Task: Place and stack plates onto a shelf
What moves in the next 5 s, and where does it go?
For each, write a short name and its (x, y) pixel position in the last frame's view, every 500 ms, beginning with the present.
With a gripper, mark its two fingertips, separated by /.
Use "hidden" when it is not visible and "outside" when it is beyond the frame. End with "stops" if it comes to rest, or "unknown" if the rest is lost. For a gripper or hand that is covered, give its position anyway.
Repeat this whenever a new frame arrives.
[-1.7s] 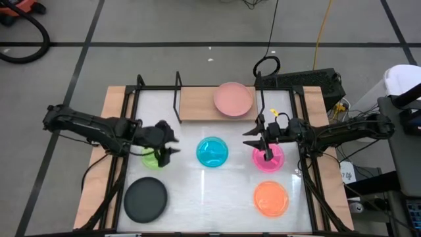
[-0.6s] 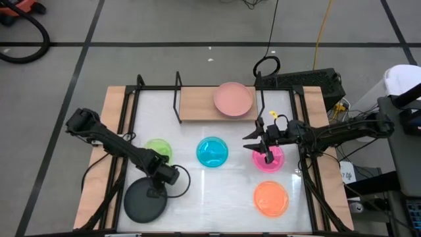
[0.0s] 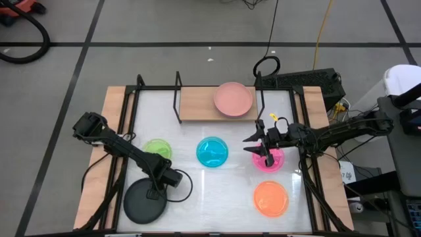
black plate: (145, 200) (169, 196) (210, 139) (231, 105) (233, 101) (233, 95) (233, 97) stops
robot's left gripper: (161, 183)/(160, 187) (168, 181)/(167, 182) (205, 121)/(205, 121) (217, 88)/(217, 88) (220, 88)/(221, 88) (221, 79)/(222, 80) (219, 78)/(222, 81) (210, 70)/(212, 74) (187, 103)/(188, 107) (185, 119)/(185, 124) (185, 118)/(185, 123)
robot's right gripper: (243, 148)/(242, 141) (244, 147)/(242, 141) (252, 149)/(249, 142) (254, 153)/(251, 146) (252, 153)/(249, 146) (252, 153)/(249, 146) (251, 154)/(249, 147) (249, 155)/(247, 148) (248, 153)/(246, 146) (244, 148)/(243, 142) (244, 148)/(243, 142)

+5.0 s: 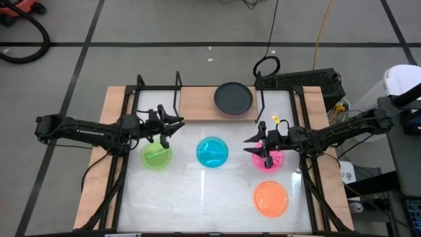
translucent magenta plate: (268, 157) (268, 157) (268, 157) (268, 156) (268, 155) (262, 151) (236, 128) (212, 107) (200, 103) stops
robot's left gripper: (185, 118)/(185, 123) (185, 118)/(185, 123) (185, 118)/(185, 123) (185, 120)/(186, 125) (185, 120)/(186, 125) (185, 120)/(186, 125) (185, 119)/(186, 123) (176, 115)/(177, 120) (176, 114)/(177, 119) stops
robot's right gripper: (244, 148)/(243, 142) (244, 154)/(244, 148) (250, 166)/(250, 160) (254, 173)/(254, 167) (258, 168)/(258, 164) (259, 165)/(259, 165) (234, 149)/(234, 149) (213, 120)/(213, 120) (200, 114)/(200, 114) (199, 113)/(199, 113) (199, 110)/(199, 110)

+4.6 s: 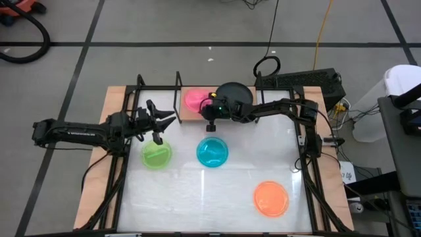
robot's left gripper: (175, 112)/(176, 117) (175, 111)/(177, 116) (176, 112)/(178, 117) (178, 113)/(179, 117) (178, 113)/(179, 117) (178, 113)/(179, 117) (181, 116)/(183, 121) (177, 135)/(180, 139) (168, 155)/(171, 159) (168, 158)/(171, 162) (168, 159)/(171, 163)
robot's right gripper: (199, 111)/(199, 111) (200, 110)/(200, 110) (200, 111)/(200, 111) (198, 115)/(198, 114) (195, 120)/(195, 116) (202, 152)/(201, 149) (214, 162)/(213, 159) (227, 159)/(227, 155) (238, 154)/(238, 150) (239, 157)/(239, 153) (239, 159)/(239, 155)

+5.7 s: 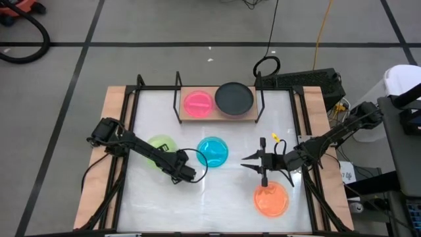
translucent green plate: (162, 151) (180, 148) (192, 133) (197, 109) (199, 101) stops
robot's left gripper: (169, 160)/(169, 162) (179, 163)/(179, 163) (195, 147)/(195, 147) (196, 118)/(196, 118) (197, 110)/(197, 111) (198, 109)/(198, 113) (199, 111)/(200, 116) (192, 134)/(192, 140) stops
robot's right gripper: (241, 163)/(241, 159) (243, 164)/(243, 160) (244, 163)/(244, 159) (244, 163)/(244, 159) (244, 163)/(244, 159) (244, 163)/(244, 159) (246, 175)/(245, 171) (243, 163)/(243, 160) (247, 169)/(247, 166) (255, 176)/(254, 173) (262, 183)/(261, 180)

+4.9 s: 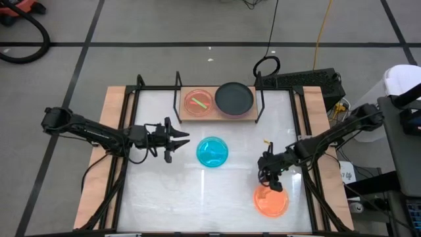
translucent orange plate: (271, 199) (271, 200) (271, 200) (257, 182) (238, 157) (221, 133) (213, 118) (206, 103) (200, 97) (198, 102) (198, 103)
robot's left gripper: (190, 135)/(190, 140) (190, 135)/(191, 141) (190, 136)/(191, 141) (190, 136)/(191, 141) (190, 136)/(191, 141) (190, 134)/(191, 139) (189, 128)/(190, 134) (188, 123)/(189, 129) (188, 121)/(190, 126) (188, 117)/(189, 122) (193, 135)/(194, 141)
robot's right gripper: (260, 181)/(259, 178) (263, 187)/(262, 182) (263, 186)/(263, 183) (262, 184)/(262, 184) (240, 166)/(240, 166) (233, 117)/(233, 117) (220, 87)/(220, 87) (212, 86)/(212, 86) (213, 85)/(213, 85) (211, 87)/(213, 85) (217, 102)/(218, 97)

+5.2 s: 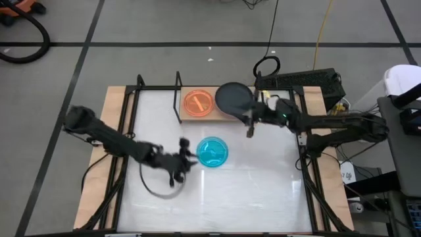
translucent blue plate: (212, 152) (212, 152) (214, 149) (207, 118) (200, 98) (199, 101) stops
robot's left gripper: (199, 155)/(198, 161) (208, 165)/(205, 169) (207, 159)/(206, 162) (207, 143)/(207, 143) (198, 108)/(198, 108) (200, 111)/(200, 111) (198, 110)/(199, 116) (196, 111)/(198, 121) (171, 124)/(172, 134) (163, 127)/(164, 136) (163, 128)/(164, 137)
robot's right gripper: (230, 112)/(231, 106) (243, 123)/(244, 118) (243, 125)/(244, 120) (244, 124)/(245, 119) (243, 124)/(245, 119) (243, 124)/(244, 119) (243, 124)/(244, 119) (244, 125)/(245, 120) (262, 122)/(263, 117) (268, 126)/(268, 121) (263, 130)/(263, 125)

